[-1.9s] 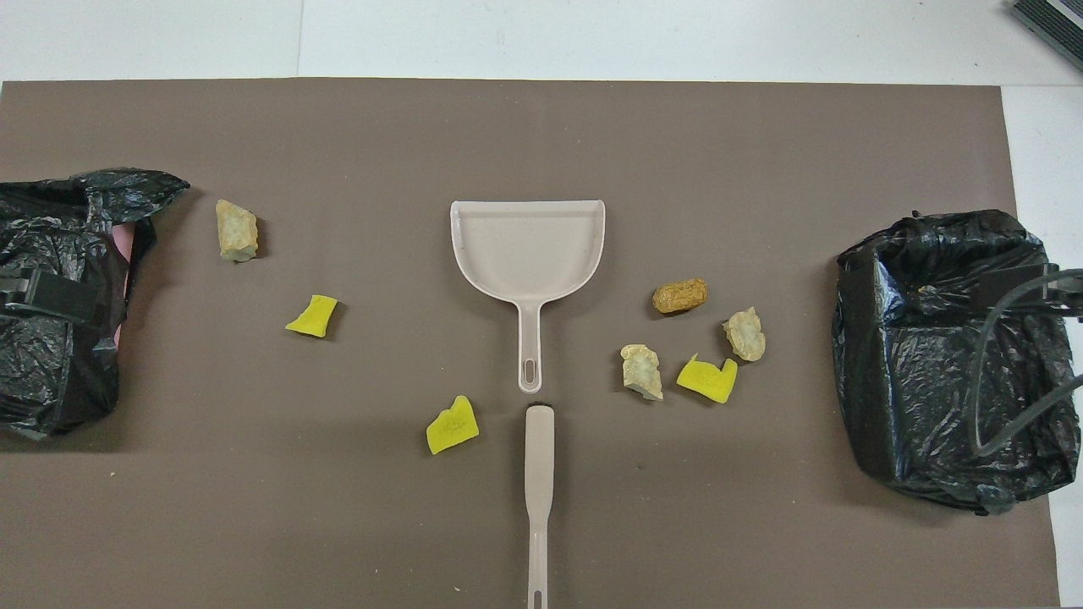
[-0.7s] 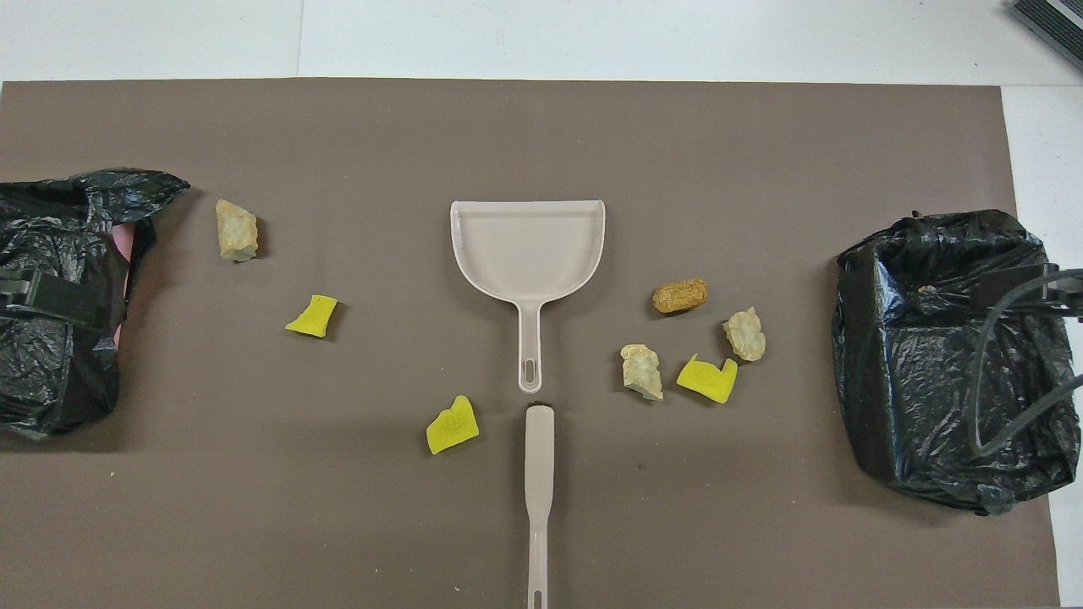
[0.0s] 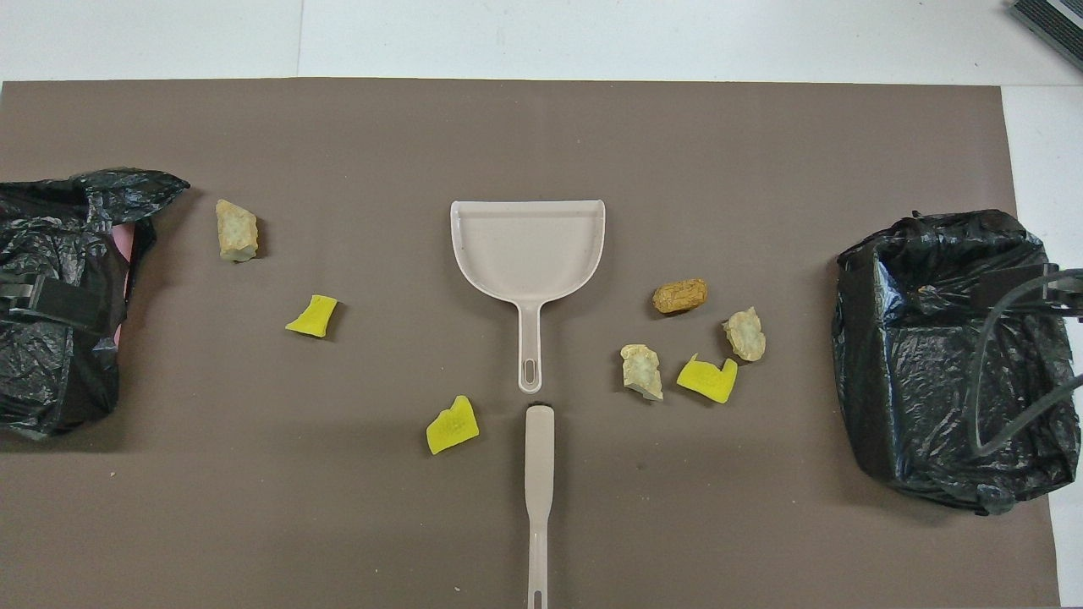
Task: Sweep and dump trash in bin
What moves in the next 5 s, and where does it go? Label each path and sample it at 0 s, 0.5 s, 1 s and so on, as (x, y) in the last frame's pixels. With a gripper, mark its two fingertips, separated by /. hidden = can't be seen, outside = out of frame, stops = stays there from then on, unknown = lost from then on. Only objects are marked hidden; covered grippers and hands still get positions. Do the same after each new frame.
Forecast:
robot's left gripper: (97, 322)/outside (99, 327)/(1, 321) (100, 335)/(2, 329) (108, 350)/(12, 344) (197, 372)/(108, 355) (320, 403)/(240, 383) (427, 446)/(352, 426) (536, 516)/(464, 495) (583, 554)/(511, 533) (577, 548)/(513, 528) (587, 571)/(527, 553)

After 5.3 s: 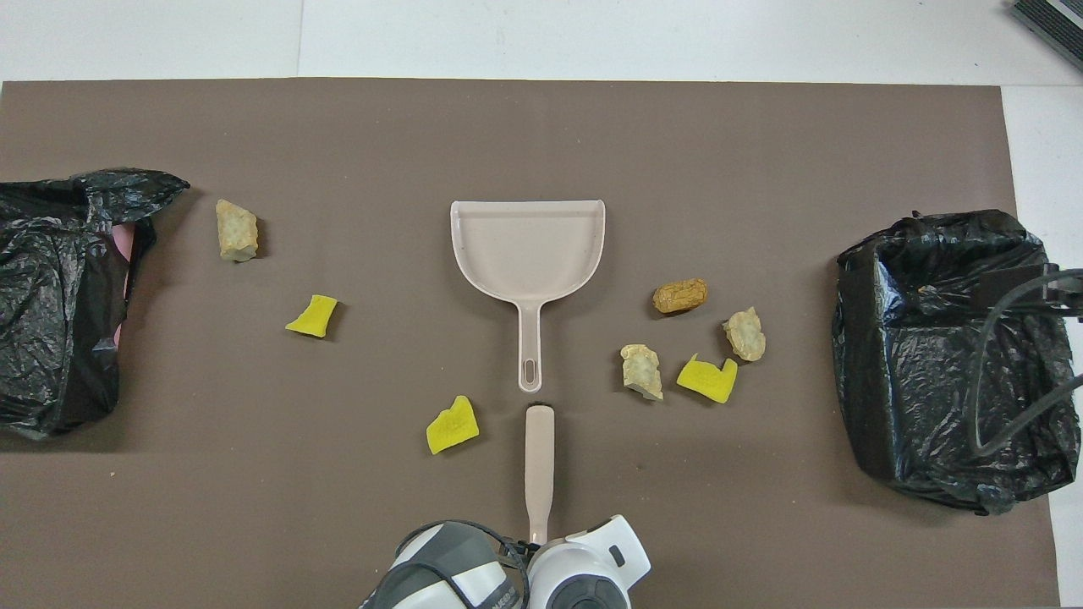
beige hand brush: (538, 507) (538, 507) (538, 507) (535, 505) (507, 497) (442, 463) (353, 392) (264, 320) (201, 267) (183, 239) (199, 269)
large pale chunk: (237, 232) (237, 232) (237, 232) (237, 232) (237, 232) (237, 232) (237, 232) (237, 232) (237, 232) (242, 238) (258, 265)
robot's left gripper: (587, 566)/(526, 549) (582, 558)/(520, 543) (575, 558)/(524, 545) (548, 548)/(530, 544) (523, 539)/(504, 536) (445, 508)/(425, 507) (360, 434)/(339, 434) (271, 373)/(251, 373) (202, 315)/(183, 313) (177, 273)/(159, 270) (179, 305)/(165, 296)

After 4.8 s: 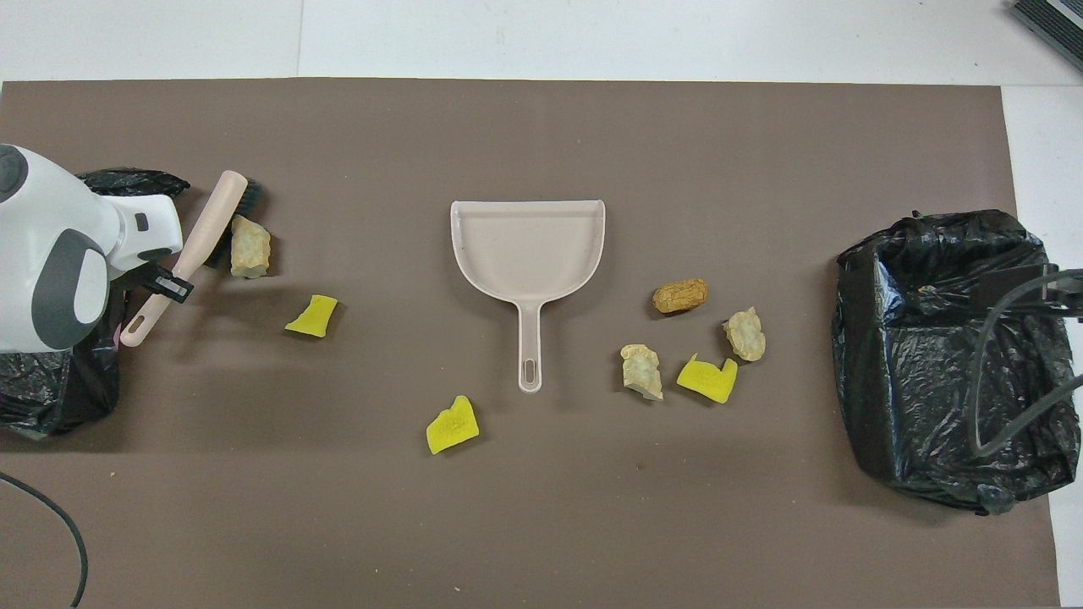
beige dustpan: (528, 267) (528, 267) (528, 267) (528, 267) (531, 266) (554, 249) (584, 263) (576, 366) (554, 405) (542, 404) (541, 401)
beige hand brush: (195, 252) (210, 304) (266, 351) (320, 381) (341, 390) (319, 393) (320, 427) (341, 453) (362, 456) (416, 473) (446, 468)
large pale chunk: (249, 247) (279, 304) (326, 347) (361, 372) (390, 384) (389, 384) (389, 384) (389, 384) (394, 381) (441, 387) (480, 384)
small yellow sponge piece: (313, 316) (316, 318) (359, 353) (393, 388) (420, 403) (420, 403) (420, 403) (420, 403) (424, 401) (471, 398) (515, 400)
yellow sponge piece: (452, 426) (452, 426) (452, 426) (452, 426) (452, 426) (452, 426) (452, 426) (452, 426) (454, 426) (494, 421) (533, 420)
robot's left gripper: (181, 292)/(166, 284) (189, 345)/(176, 335) (248, 394)/(234, 386) (317, 430)/(301, 424) (345, 437)/(328, 433) (317, 427)/(298, 427) (335, 475)/(317, 479) (360, 494)/(342, 498) (381, 496)/(363, 500) (429, 509)/(412, 512) (508, 525)/(490, 524)
robot's right gripper: outside/(987, 296) (947, 304)/(848, 306) (677, 301)/(602, 297) (576, 333)/(511, 330) (562, 344)/(525, 345) (577, 320)/(556, 325) (700, 307)/(684, 326) (697, 363)/(694, 388) (660, 400)/(659, 423) (643, 405)/(639, 427) (645, 404)/(641, 426)

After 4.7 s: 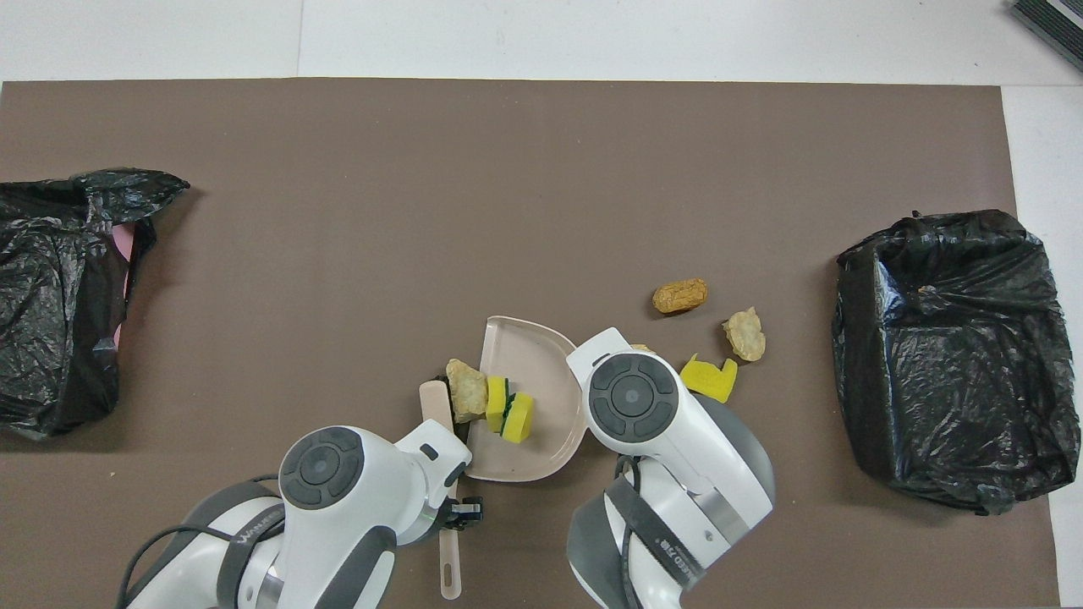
beige dustpan: (540, 403) (542, 401) (559, 380) (652, 317) (847, 302) (993, 357) (1034, 386) (1033, 396) (1033, 401) (1020, 386) (1004, 397)
beige hand brush: (443, 482) (447, 459) (444, 441) (438, 450) (473, 484) (491, 502) (497, 508) stops
large pale chunk: (465, 391) (489, 379) (525, 352) (624, 290) (811, 275) (956, 329) (984, 357) (955, 369) (910, 377) (910, 377) hidden
small yellow sponge piece: (496, 399) (528, 401) (567, 385) (659, 328) (849, 317) (1005, 367) (1036, 388) (1010, 393) (984, 395) (956, 377) hidden
yellow sponge piece: (518, 416) (542, 422) (576, 409) (669, 354) (864, 347) (1025, 398) (1052, 418) (1023, 422) (1007, 422) (961, 411) hidden
robot's left gripper: (460, 519)/(443, 521) (510, 513)/(493, 513) (454, 475)/(436, 478) (455, 484)/(437, 488) (495, 524)/(477, 528) (506, 539)/(488, 542) (520, 525)/(472, 530) (485, 435)/(421, 444) (406, 349)/(340, 364) (318, 306)/(249, 318) (225, 305)/(155, 314)
robot's right gripper: (644, 405)/(640, 426) (645, 404)/(641, 426) (651, 396)/(647, 417) (757, 342)/(747, 364) (988, 338)/(979, 363) outside outside outside outside outside outside

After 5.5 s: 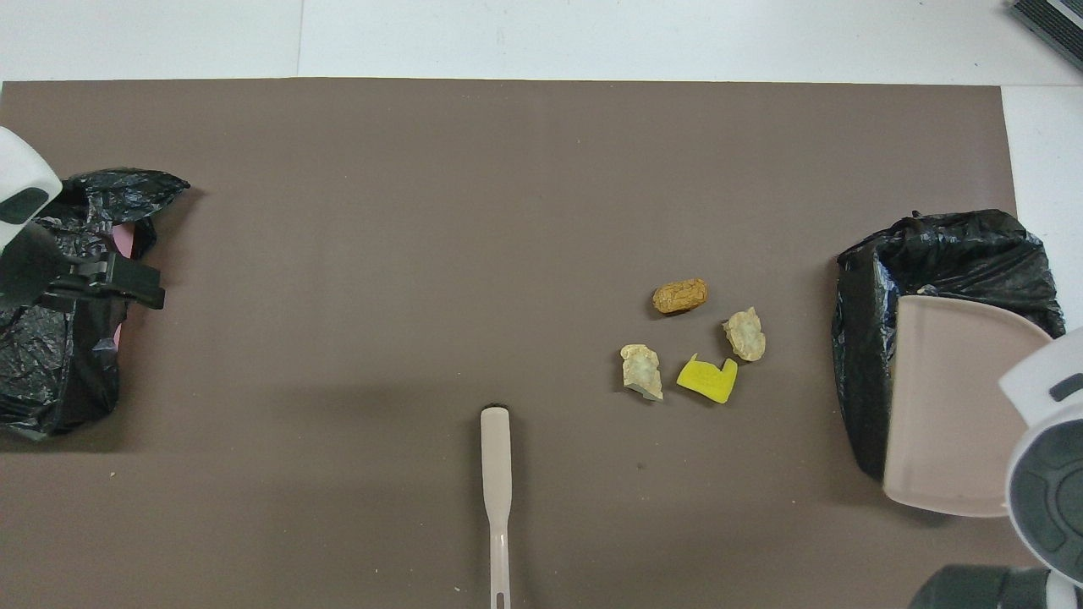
beige dustpan: (988, 408) (805, 332) (634, 263) (529, 232) (494, 236) (491, 245) stops
robot's left gripper: (155, 297)/(69, 301) (127, 304)/(34, 308) (115, 323)/(19, 326) (113, 322)/(15, 325) (114, 306)/(16, 308) (124, 308)/(27, 309) (198, 313)/(109, 307) (345, 315)/(268, 305) (470, 301)/(404, 299) (524, 320)/(462, 317) (527, 322)/(467, 318)
robot's right gripper: outside (949, 421)/(924, 443) (659, 357)/(633, 363) (535, 314)/(512, 313) (506, 312)/(485, 311) (514, 323)/(478, 322) (544, 365)/(472, 366) (535, 526)/(464, 533) (541, 569)/(475, 578) (526, 573)/(498, 577) (530, 568)/(512, 571)

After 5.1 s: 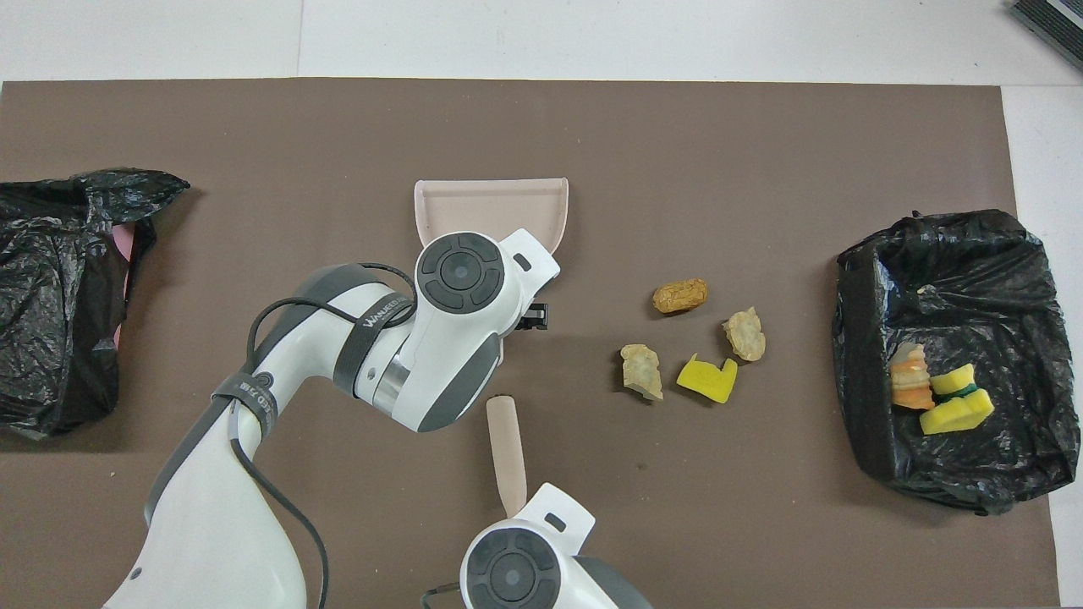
beige dustpan: (491, 245) (478, 229) (443, 198) (405, 195) (421, 251) (439, 308) (484, 347) (524, 368) (540, 375) stops
beige hand brush: (514, 504) (645, 455) (776, 387) (799, 356) (793, 360) (789, 364) (761, 401) (689, 410) (657, 397) (675, 363) (743, 323)
pale oblong chunk: (641, 370) (641, 370) (641, 370) (641, 370) (638, 373) (635, 375) (635, 376) (617, 377) (580, 385) (543, 398) (543, 398)
pale rounded chunk: (745, 335) (745, 335) (745, 335) (745, 335) (710, 343) (674, 351) (672, 352) (644, 349) (595, 343) (553, 337) (545, 340)
notched yellow sponge piece: (707, 379) (707, 379) (707, 379) (707, 379) (688, 392) (668, 405) (667, 406) (644, 414) (609, 421) (585, 420) (585, 420)
orange-brown nugget: (680, 296) (680, 296) (680, 296) (680, 296) (665, 300) (649, 304) stops
robot's left gripper: (526, 321)/(468, 318) (497, 309)/(476, 308) (422, 270)/(401, 264) (342, 266)/(326, 250) (310, 277)/(300, 257) (334, 308)/(336, 285) (388, 364)/(388, 341) (437, 400)/(433, 378) (450, 405)/(446, 384) stops
robot's right gripper: (537, 566)/(518, 569) (651, 553)/(629, 554) (845, 452)/(822, 454) (835, 412)/(816, 415) (766, 428)/(748, 433) (811, 427)/(791, 429) (804, 469)/(784, 471) (714, 476)/(696, 479) (622, 469)/(605, 470) (700, 439)/(681, 441) (778, 365)/(761, 372)

